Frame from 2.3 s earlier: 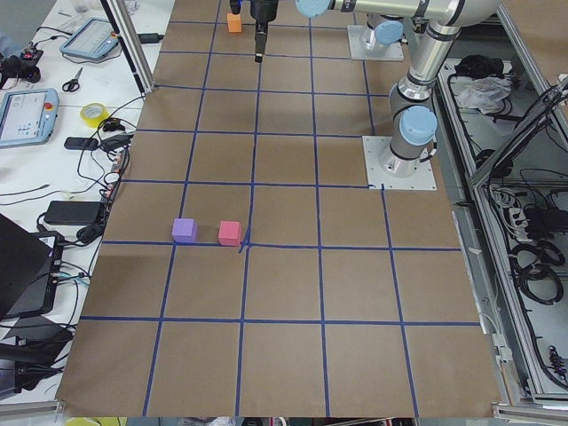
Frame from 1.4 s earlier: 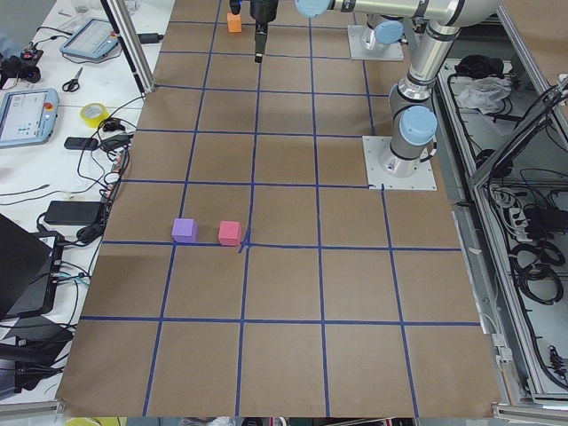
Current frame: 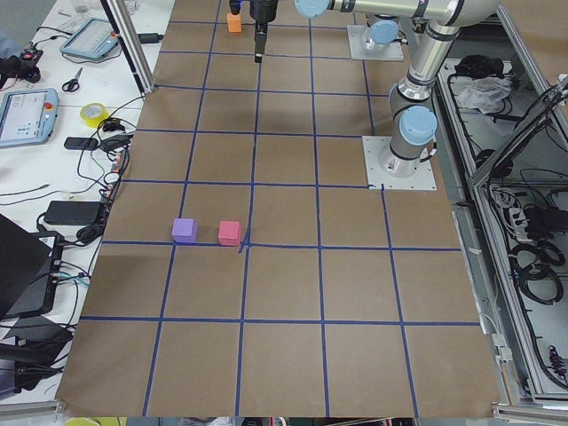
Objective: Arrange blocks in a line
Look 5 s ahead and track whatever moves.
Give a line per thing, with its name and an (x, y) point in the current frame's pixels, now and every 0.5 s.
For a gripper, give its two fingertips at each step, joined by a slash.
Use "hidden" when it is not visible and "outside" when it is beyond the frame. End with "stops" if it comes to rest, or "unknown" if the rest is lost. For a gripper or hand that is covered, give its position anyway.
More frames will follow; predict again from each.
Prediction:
orange block: (234, 23) (234, 23) (234, 23) (234, 23) (234, 24) (234, 29) (233, 34) (233, 41) (237, 64) (240, 88) (240, 91)
robot's right gripper: outside outside (231, 8)/outside (230, 22)/(230, 11) (231, 29)/(232, 19) (233, 30)/(233, 23) (230, 21)/(230, 14) (230, 50)/(233, 43) (235, 84)/(239, 76) (237, 95)/(240, 88) (235, 97)/(240, 86)

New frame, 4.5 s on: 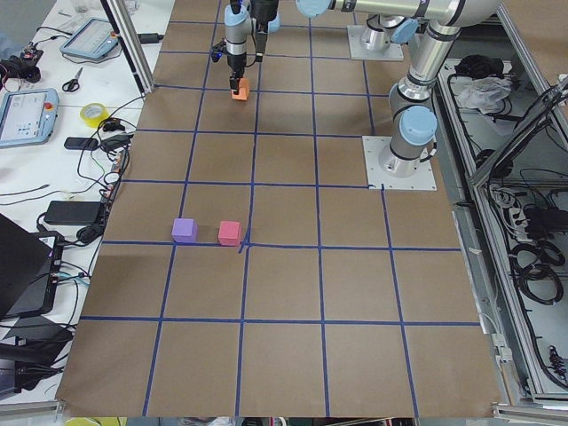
orange block: (240, 90) (240, 91) (239, 92) (239, 92) (239, 92) (239, 92) (239, 92) (239, 92) (232, 100) (217, 114) (204, 131)
robot's left gripper: (258, 63)/(258, 46) (258, 62)/(259, 46) (259, 63)/(259, 46) (255, 68)/(255, 50) (229, 94)/(230, 78) (224, 93)/(227, 77) (229, 92)/(236, 79) (233, 97)/(241, 84) (235, 100)/(242, 89) (224, 100)/(227, 91) (202, 136)/(203, 126)
robot's right gripper: (237, 96)/(240, 88) (234, 96)/(240, 85) (236, 75)/(241, 63) (249, 29)/(252, 17) outside outside outside outside outside outside outside

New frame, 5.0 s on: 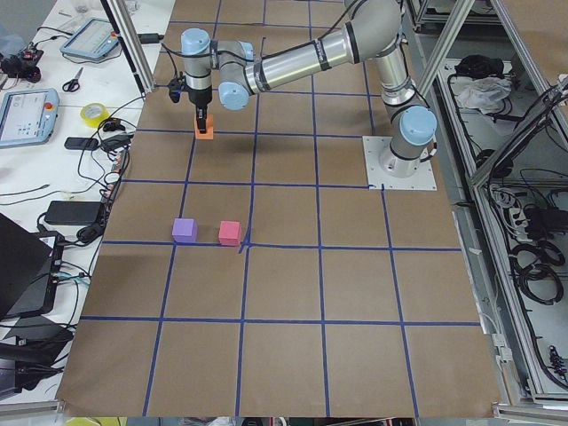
orange block: (204, 127) (199, 175) (198, 200) (198, 221) (201, 224) (202, 225) (203, 226) (204, 226) (206, 228) stops
robot's left gripper: (203, 133)/(204, 122) (197, 184)/(198, 172) (196, 218)/(197, 204) (195, 230)/(197, 216) (198, 233)/(200, 219) (199, 234)/(202, 220) (198, 235)/(201, 220) (201, 234)/(203, 220) (205, 235)/(208, 221) stops

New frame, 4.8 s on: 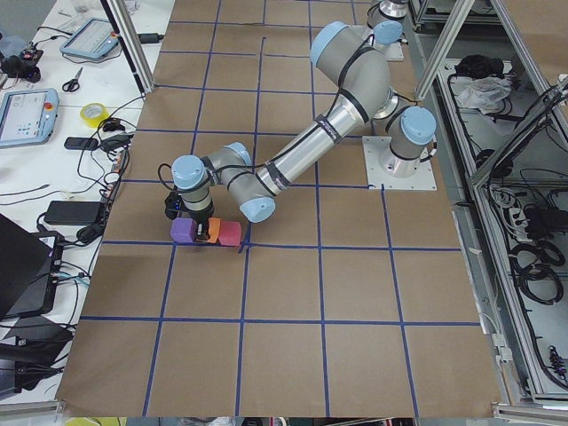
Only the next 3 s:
robot's left gripper: (207, 238)/(209, 224) (207, 239)/(210, 225) (205, 241)/(209, 225) (201, 241)/(206, 220) (198, 217)/(204, 194) (230, 163)/(234, 140) (249, 85)/(246, 66)

